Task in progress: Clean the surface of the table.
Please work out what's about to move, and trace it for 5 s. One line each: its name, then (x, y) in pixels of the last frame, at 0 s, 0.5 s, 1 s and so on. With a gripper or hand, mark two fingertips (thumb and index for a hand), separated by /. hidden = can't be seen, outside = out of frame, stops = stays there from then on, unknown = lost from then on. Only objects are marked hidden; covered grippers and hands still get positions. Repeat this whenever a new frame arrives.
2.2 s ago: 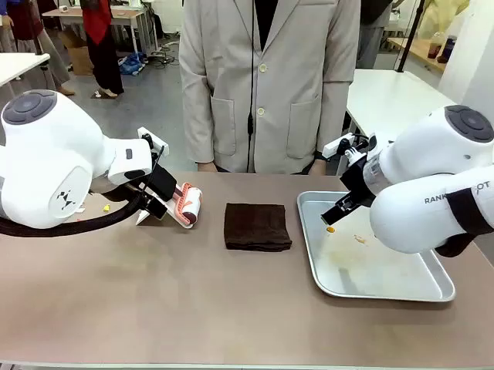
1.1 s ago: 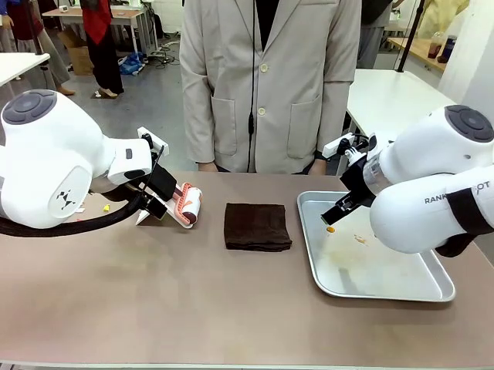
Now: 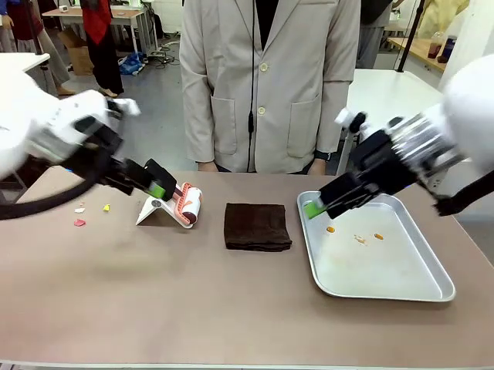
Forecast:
robot's left gripper: (154, 194)/(129, 192) (26, 152)/(20, 182) outside outside outside outside (79, 100)/(67, 136) (143, 141)/(117, 165) (145, 147)/(118, 168) (155, 151)/(127, 170) (160, 166)/(131, 179)
robot's right gripper: (331, 214)/(311, 209) (410, 197)/(409, 165) (478, 197)/(490, 157) (489, 217)/outside (486, 209)/outside (466, 190)/(468, 154) (360, 172)/(336, 148) (317, 208)/(284, 196) (316, 214)/(283, 204) (313, 222)/(279, 218) (291, 210)/(257, 208)

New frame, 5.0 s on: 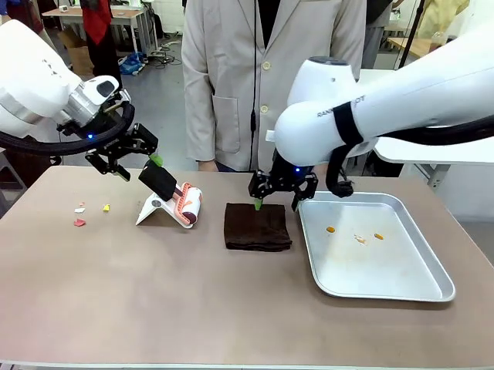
pink lint roller with black handle: (172, 193) (172, 193) (172, 193) (172, 193) (172, 193) (172, 193) (171, 192) (170, 180) (158, 149) (131, 138) (99, 147)
dark brown cloth: (257, 227) (257, 227) (257, 227) (257, 227) (257, 227) (257, 228) (257, 228) (253, 220) (247, 197) (268, 183) (307, 180)
robot's left gripper: (160, 166)/(131, 179) (162, 171)/(133, 184) (165, 170)/(137, 184) (166, 172)/(138, 185) (159, 181)/(157, 182) (157, 179)/(154, 181) (160, 176)/(153, 180) (158, 169)/(151, 172) (139, 131)/(135, 139) (64, 108)/(67, 119) (12, 137)/(17, 148)
robot's right gripper: (291, 210)/(257, 208) (285, 219)/(251, 217) (287, 222)/(254, 220) (288, 224)/(255, 222) (274, 227)/(264, 226) (270, 226)/(263, 225) (269, 226)/(264, 225) (261, 216)/(257, 215) (240, 178)/(237, 175) (307, 181)/(307, 177) (359, 170)/(362, 165)

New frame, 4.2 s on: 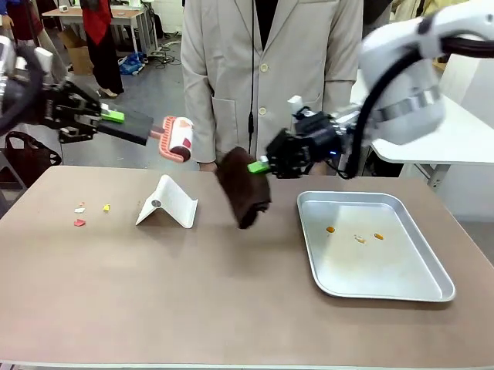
pink lint roller with black handle: (150, 133) (118, 142) (86, 151) (54, 160) (24, 172) (0, 182) stops
dark brown cloth: (244, 185) (283, 182) (323, 179) (362, 176) (416, 178) (460, 180) (462, 180) (462, 180) (461, 180) (452, 183) (411, 195)
hand on the right: (310, 180)/(314, 191) (310, 180)/(314, 191) (310, 180)/(314, 191) (310, 180)/(313, 191) (309, 180)/(313, 190) (308, 178)/(312, 189) (306, 177)/(310, 187) (316, 161)/(332, 177) (324, 149)/(349, 169) stops
robot's left gripper: (119, 118)/(117, 127) (30, 117)/(34, 128) (14, 135)/(18, 146) (14, 153)/(17, 163) outside stops
robot's right gripper: (257, 176)/(256, 172) (338, 176)/(340, 171) (354, 172)/(356, 168) (374, 162)/(377, 157) (475, 161)/(480, 156) (473, 167)/(478, 162) (475, 166)/(480, 161) (475, 166)/(480, 161) (475, 166)/(480, 161) (469, 167)/(473, 162) (414, 187)/(415, 183)

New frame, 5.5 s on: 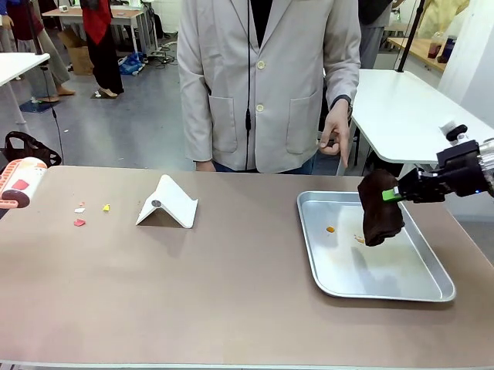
dark brown cloth: (381, 207) (401, 211) (400, 219) (378, 226) (357, 233) (341, 238) (342, 236) (355, 228) (363, 219) (365, 208) (388, 194)
hand on the right: (320, 147)/(346, 167) (319, 147)/(345, 166) (318, 147)/(339, 166) (312, 153)/(318, 169) (306, 167)/(312, 179) (304, 178)/(309, 188) (304, 181)/(309, 191) (302, 178)/(307, 188) (305, 178)/(309, 189) (310, 177)/(313, 188) (312, 177)/(315, 187)
robot's right gripper: (386, 199)/(384, 197) (411, 204)/(407, 203) (400, 214)/(396, 213) (369, 226)/(366, 225) (351, 233)/(348, 232) (326, 241)/(323, 241) (326, 241)/(323, 240) (350, 225)/(347, 224) (361, 215)/(358, 213) (361, 209)/(359, 206) (390, 181)/(391, 176)

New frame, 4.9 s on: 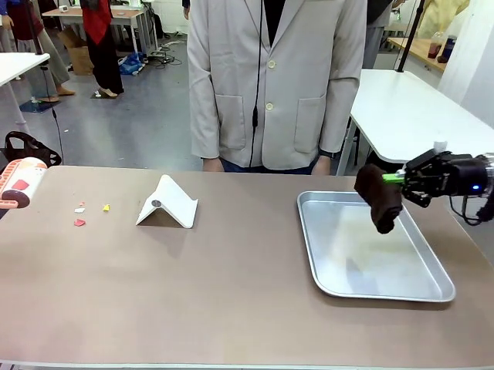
pink lint roller with black handle: (0, 183) (0, 183) (0, 183) (0, 183) (0, 183) (0, 183) (1, 197) (5, 214) (23, 215) (40, 215) (59, 215)
dark brown cloth: (380, 197) (420, 185) (464, 182) stops
robot's left gripper: outside outside outside outside outside outside outside outside outside (11, 210)/(6, 217) (34, 208)/(28, 214)
robot's right gripper: (383, 185)/(383, 180) (431, 170)/(433, 164) (478, 168)/(482, 162) stops

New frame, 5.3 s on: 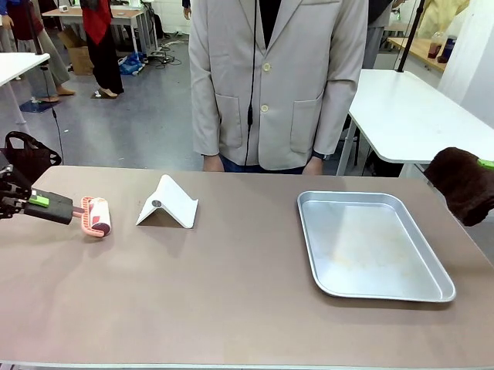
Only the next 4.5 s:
pink lint roller with black handle: (70, 213) (79, 210) (65, 191) (28, 167) (0, 179) (0, 179) (0, 179) (16, 192) (32, 205) (35, 208)
red paper scrap: (95, 220) (112, 217) (97, 197) (63, 167) hidden hidden (0, 183) (29, 197) (59, 210) (66, 214)
robot's left gripper: (47, 206)/(41, 212) (57, 203)/(52, 210) (40, 180)/(37, 188) outside outside outside outside outside outside (2, 199)/outside

